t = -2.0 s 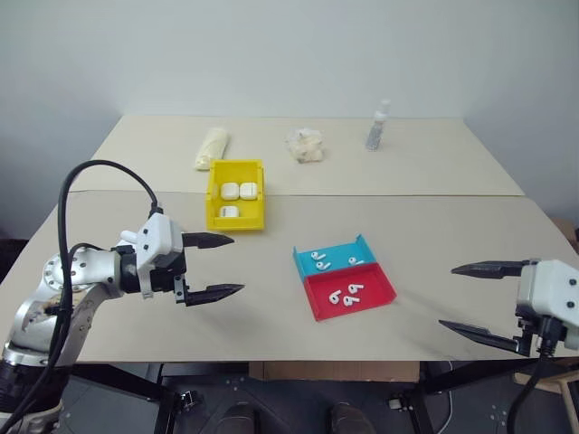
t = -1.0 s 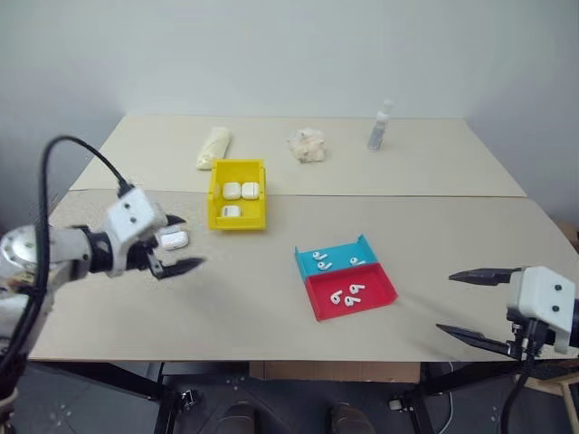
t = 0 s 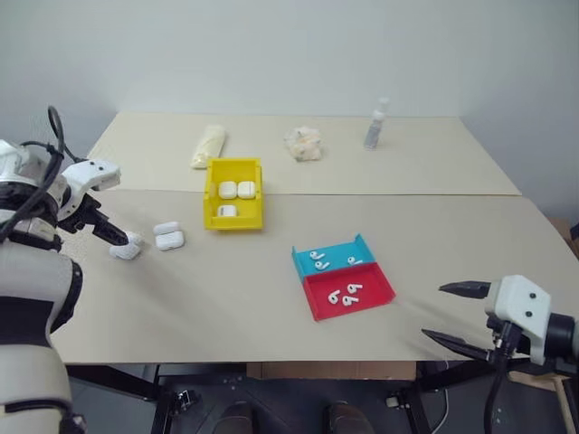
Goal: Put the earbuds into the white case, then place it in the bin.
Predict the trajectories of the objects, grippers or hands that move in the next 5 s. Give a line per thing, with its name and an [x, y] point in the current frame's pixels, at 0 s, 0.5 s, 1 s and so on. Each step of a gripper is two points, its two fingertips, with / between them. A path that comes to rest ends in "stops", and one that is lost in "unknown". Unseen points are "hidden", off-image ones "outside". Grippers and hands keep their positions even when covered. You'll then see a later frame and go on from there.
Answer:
left gripper: [102, 218]/[128, 242] [107, 227]/[135, 251] [112, 235]/[142, 259] [115, 235]/[144, 258] [119, 235]/[145, 258] [124, 234]/[144, 258] [124, 224]/[144, 248] [130, 189]/[153, 206] [135, 217]/[162, 228] [146, 236]/[176, 238] [153, 238]/[185, 237]
right gripper: [439, 288]/[422, 329] [439, 290]/[421, 330] [439, 292]/[421, 332] [440, 293]/[422, 334] [441, 294]/[422, 334] [440, 293]/[422, 334] [440, 292]/[421, 333] [439, 289]/[419, 329] [436, 297]/[417, 337] [431, 295]/[413, 334] [431, 299]/[413, 337]

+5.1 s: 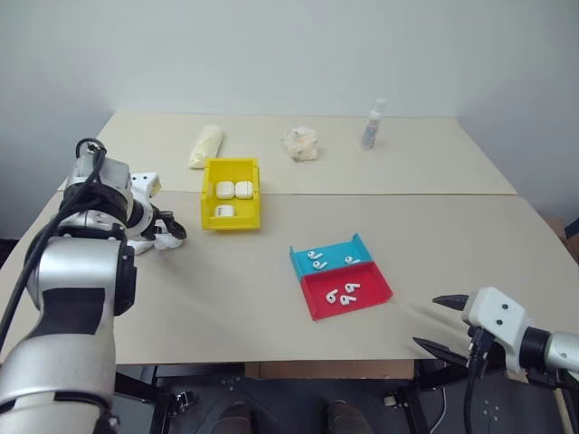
white earbud case: [168, 236] [171, 235] [174, 235] [176, 234] [184, 224] [223, 195] [268, 244] [265, 263] stops
left gripper: [155, 239]/[186, 237] [160, 240]/[190, 236] [164, 243]/[194, 239] [166, 242]/[194, 239] [173, 229]/[198, 231] [213, 192]/[235, 213] [259, 235]/[282, 260] [259, 250]/[280, 278] stops
right gripper: [432, 300]/[413, 338] [432, 300]/[413, 338] [433, 301]/[413, 338] [434, 301]/[414, 338] [437, 293]/[417, 332] [431, 266]/[420, 312] [377, 260]/[389, 308] [348, 283]/[356, 312] [345, 289]/[349, 307] [345, 292]/[349, 307] [346, 294]/[349, 307]

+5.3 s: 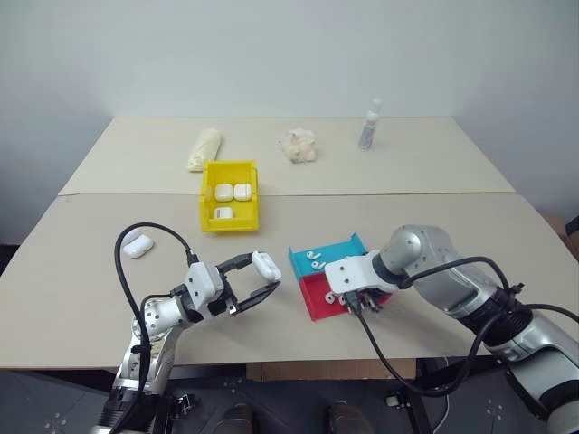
white earbud case: [266, 267] [266, 266] [270, 260] [283, 257] [294, 257] [297, 258] [300, 257] [295, 262] [272, 277] [261, 290] [260, 292]
white earbud: [349, 300] [347, 300] [343, 271] [335, 215] [314, 216] [301, 232] [298, 241] [296, 249] [274, 266] [262, 279] [261, 282]
left gripper: [259, 254]/[280, 282] [259, 254]/[280, 281] [263, 248]/[286, 277] [276, 242]/[298, 281] [288, 238]/[308, 284] [290, 238]/[313, 284] [293, 238]/[315, 283] [289, 242]/[310, 287] [266, 258]/[283, 297] [257, 270]/[271, 309] [256, 274]/[272, 310]
right gripper: [346, 296]/[348, 307] [346, 296]/[348, 306] [341, 265]/[341, 276] [330, 205]/[328, 226] [307, 207]/[306, 227] [294, 222]/[293, 242] [293, 230]/[294, 250] [301, 231]/[304, 257] [324, 228]/[329, 254] [319, 218]/[325, 235] [304, 240]/[312, 252]

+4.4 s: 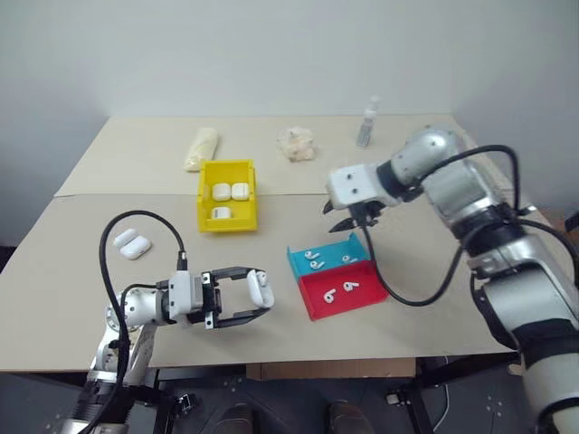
white earbud case: [261, 289] [261, 292] [259, 291] [258, 291] [257, 290] [257, 290] [260, 282] [271, 258] [287, 244] [302, 229] [309, 230]
white earbud: [262, 278] [261, 282] [259, 281] [258, 280] [257, 280] [257, 280] [260, 272] [271, 247] [287, 233] [303, 218] hidden
white earbud: [311, 255] [311, 255] [311, 255] hidden hidden hidden [313, 216] [324, 199] [320, 209] [316, 220] hidden
left gripper: [257, 269]/[271, 308] [257, 274]/[272, 310] [255, 273]/[271, 308] [254, 273]/[270, 307] [253, 273]/[269, 307] [252, 273]/[269, 307] [254, 264]/[273, 298] [265, 242]/[285, 278] [279, 228]/[302, 266] [294, 214]/[319, 255] [301, 216]/[325, 255]
right gripper: [323, 213]/[328, 231] [304, 239]/[312, 250] [305, 246]/[311, 257] [305, 250]/[310, 260] [305, 253]/[309, 262] [305, 254]/[308, 262] [308, 229]/[309, 238] [320, 194]/[319, 206] [318, 203]/[314, 217] [316, 213]/[310, 228] [314, 220]/[309, 232]

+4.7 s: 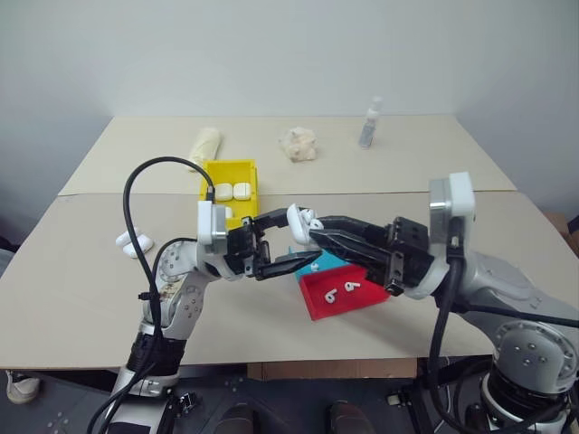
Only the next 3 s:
white earbud case: [305, 227] [311, 233] [318, 238] [329, 231] [321, 228] [299, 191] [255, 186]
white earbud: [307, 216] hidden hidden [331, 223] hidden hidden hidden
white earbud: [314, 225] hidden hidden [337, 236] hidden hidden hidden
left gripper: [297, 212]/[322, 253] [303, 218]/[326, 257] [310, 225]/[330, 261] [319, 220]/[333, 257] [311, 214]/[327, 251] [286, 181]/[311, 206] [243, 178]/[266, 179]
right gripper: [315, 218]/[308, 232] [314, 222]/[309, 232] [313, 226]/[310, 232] [299, 249]/[297, 252] [305, 240]/[304, 243] [336, 198]/[335, 202] [343, 214]/[342, 217]

